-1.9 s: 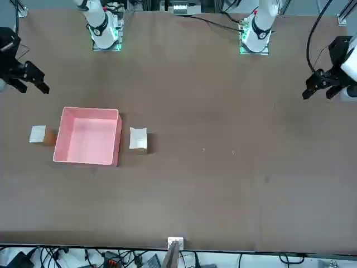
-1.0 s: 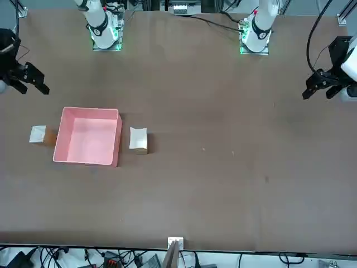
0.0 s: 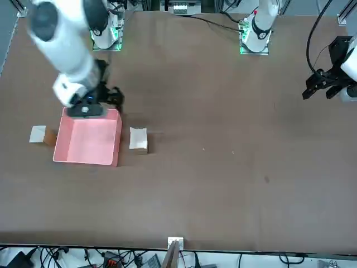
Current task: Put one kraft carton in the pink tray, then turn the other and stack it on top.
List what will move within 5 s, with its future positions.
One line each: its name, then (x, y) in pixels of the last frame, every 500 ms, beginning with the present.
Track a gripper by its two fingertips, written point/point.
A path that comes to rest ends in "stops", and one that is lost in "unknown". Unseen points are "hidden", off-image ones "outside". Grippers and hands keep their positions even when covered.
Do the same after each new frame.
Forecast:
kraft carton with white top: (139, 141) (139, 141) (139, 141) (139, 141) (139, 141) (138, 142) (130, 142) (110, 128) (89, 121) (71, 126) (74, 131)
left gripper: (121, 111)/(99, 112) (146, 123)/(124, 123) (153, 131)/(132, 131) (155, 137)/(133, 138) (152, 140)/(136, 140) (146, 139)/(141, 140) (136, 136)/(132, 137) (115, 120)/(112, 123) (93, 112)/(90, 114) (74, 116)/(72, 119) (77, 119)/(75, 123)

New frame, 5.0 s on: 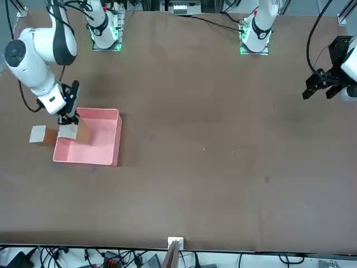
kraft carton with white top: (74, 131) (80, 133) (85, 134) stops
left gripper: (77, 119)/(75, 123) (83, 123)/(81, 127) (88, 125)/(86, 128) (90, 116)/(85, 133) (76, 102)/(71, 124) (58, 101)/(50, 122) (48, 103)/(33, 118) (45, 115)/(27, 119) (45, 128)/(31, 126) (46, 135)/(36, 129) (49, 137)/(41, 130)

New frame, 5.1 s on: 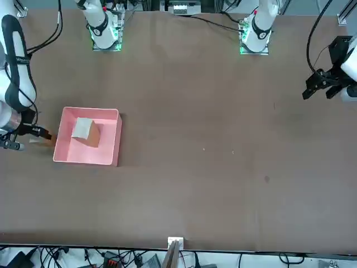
kraft carton with white top: (42, 136) (42, 136) (38, 135) (32, 123) (42, 116) (57, 116) (68, 119) (72, 120) (75, 122) (78, 126) (85, 131)
left gripper: (50, 138)/(42, 131) (50, 136)/(47, 133) (45, 135)/(42, 132) (39, 118)/(35, 117) (48, 107)/(44, 109) (61, 105)/(58, 108) (70, 106)/(68, 111) (74, 108)/(72, 113) (77, 111)/(75, 115) (77, 111)/(74, 119) (74, 103)/(67, 121)

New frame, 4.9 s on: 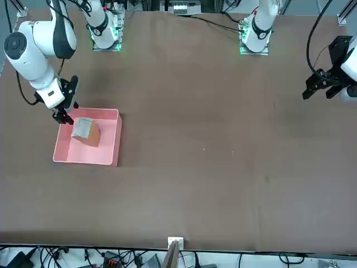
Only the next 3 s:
left gripper: (78, 107)/(72, 123) (65, 92)/(52, 113) (57, 85)/(41, 100) (52, 81)/(33, 87) (47, 76)/(24, 74) stops

